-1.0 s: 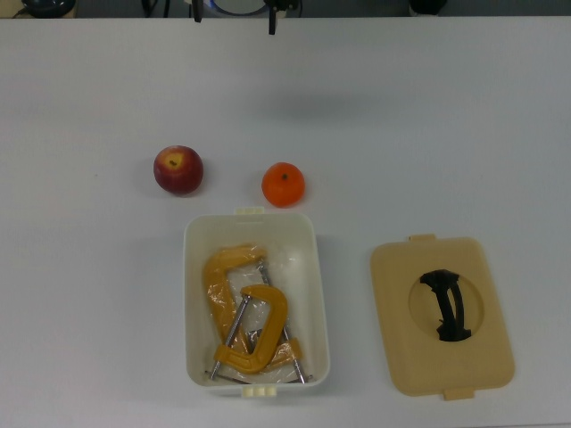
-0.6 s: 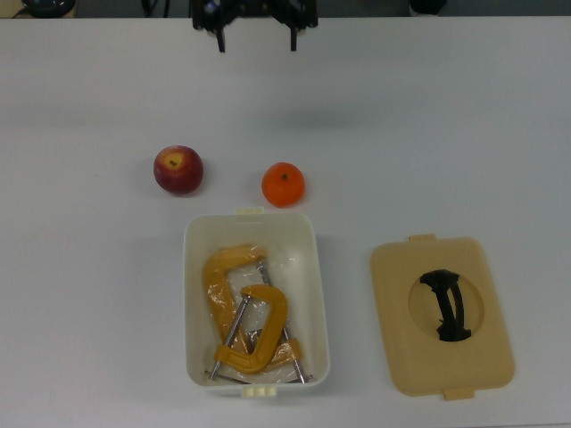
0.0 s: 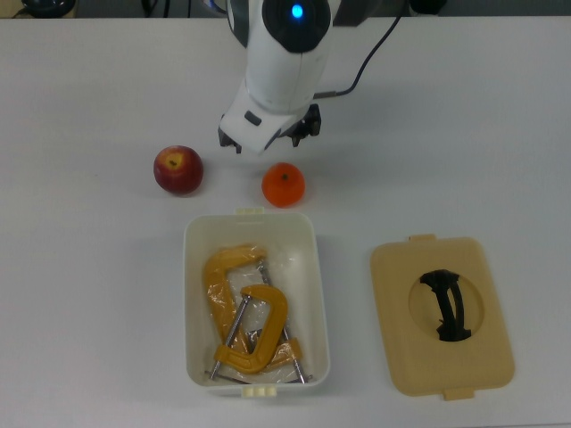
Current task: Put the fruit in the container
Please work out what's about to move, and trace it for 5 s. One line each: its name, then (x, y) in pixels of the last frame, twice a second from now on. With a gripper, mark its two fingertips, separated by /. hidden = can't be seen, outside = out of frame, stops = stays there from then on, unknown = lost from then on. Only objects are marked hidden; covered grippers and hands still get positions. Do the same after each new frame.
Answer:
orange: (283, 185) (283, 185) (291, 184) (278, 184) (253, 234) (219, 272) (219, 264) stops
red apple: (178, 170) (178, 170) (178, 170) (178, 170) (178, 170) (178, 170) (178, 170) (176, 170) (164, 171) (162, 172) (180, 177)
gripper: (241, 149)/(293, 143) (258, 178)/(307, 170) (271, 186)/(310, 179) (255, 176)/(305, 171) (235, 242)/(289, 247) (210, 201)/(271, 211) (165, 158)/(223, 156) (160, 167)/(212, 162) (139, 165)/(184, 161) (135, 167)/(183, 163) (154, 162)/(211, 165)

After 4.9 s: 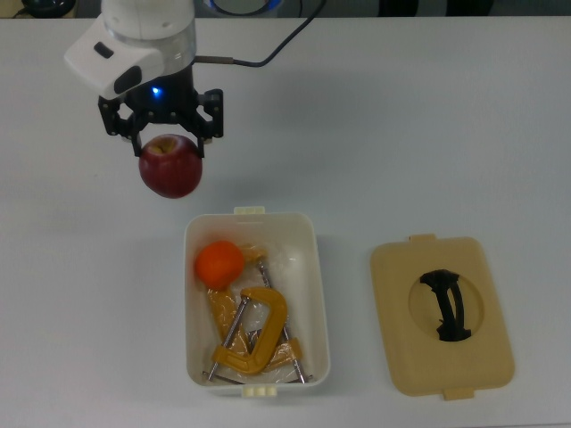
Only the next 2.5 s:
red apple: (170, 166) (235, 244) (271, 306) (233, 341) (237, 326) (234, 333)
gripper: (144, 153)/(200, 155) (230, 236)/(286, 242) (217, 214)/(281, 224) (215, 69)/(280, 85) (220, 1)/(288, 11) (213, 9)/(282, 13)

